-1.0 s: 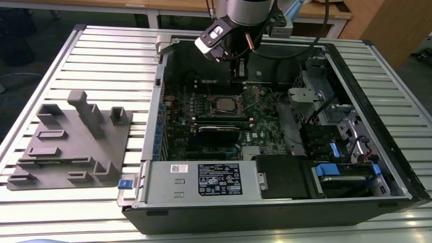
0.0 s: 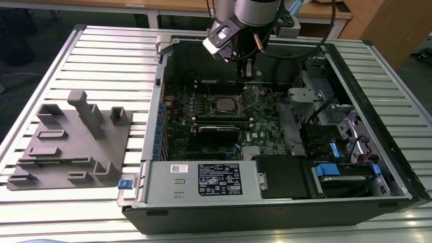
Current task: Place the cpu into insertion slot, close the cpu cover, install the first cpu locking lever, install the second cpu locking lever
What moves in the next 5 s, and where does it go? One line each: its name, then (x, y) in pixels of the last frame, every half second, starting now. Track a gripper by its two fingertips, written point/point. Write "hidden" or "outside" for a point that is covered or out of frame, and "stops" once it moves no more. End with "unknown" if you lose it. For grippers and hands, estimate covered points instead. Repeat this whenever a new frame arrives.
gripper: (240, 87)/(240, 87) (244, 87)/(244, 87) (248, 87)/(248, 87) (253, 88)/(253, 88) (257, 88)/(257, 88) (260, 88)/(260, 88) (264, 88)/(264, 88) (267, 88)/(267, 88) (267, 91)/(267, 90) (267, 93)/(267, 93) (266, 95)/(266, 95)

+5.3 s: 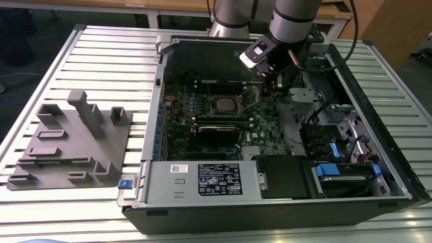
metal cpu cover: (250, 99) (250, 99) (250, 99) (250, 99) (250, 99) (250, 99) (248, 98) (245, 96) (240, 96) (236, 96) (234, 97)
gripper: (266, 96)/(266, 96) (265, 98)/(265, 98) (265, 98)/(265, 98) (265, 98)/(265, 98) (265, 98)/(265, 98) (265, 98)/(264, 98) (261, 98)/(261, 98) (254, 98)/(254, 98) (246, 98)/(246, 98) (239, 98)/(239, 97) (239, 98)/(239, 97)

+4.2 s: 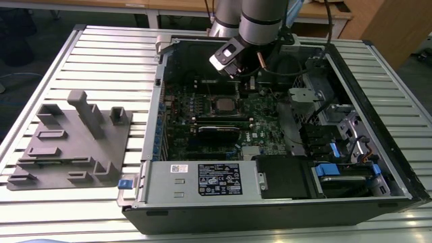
metal cpu cover: (238, 95) (235, 96) (233, 98) (231, 99) (229, 100) (228, 101) (227, 102) stops
gripper: (243, 98)/(243, 98) (239, 98)/(239, 97) (239, 98)/(239, 97) (238, 98)/(238, 98) (238, 98)/(238, 98) (235, 98)/(235, 98) (230, 99)/(230, 98) (228, 100)/(228, 100) stops

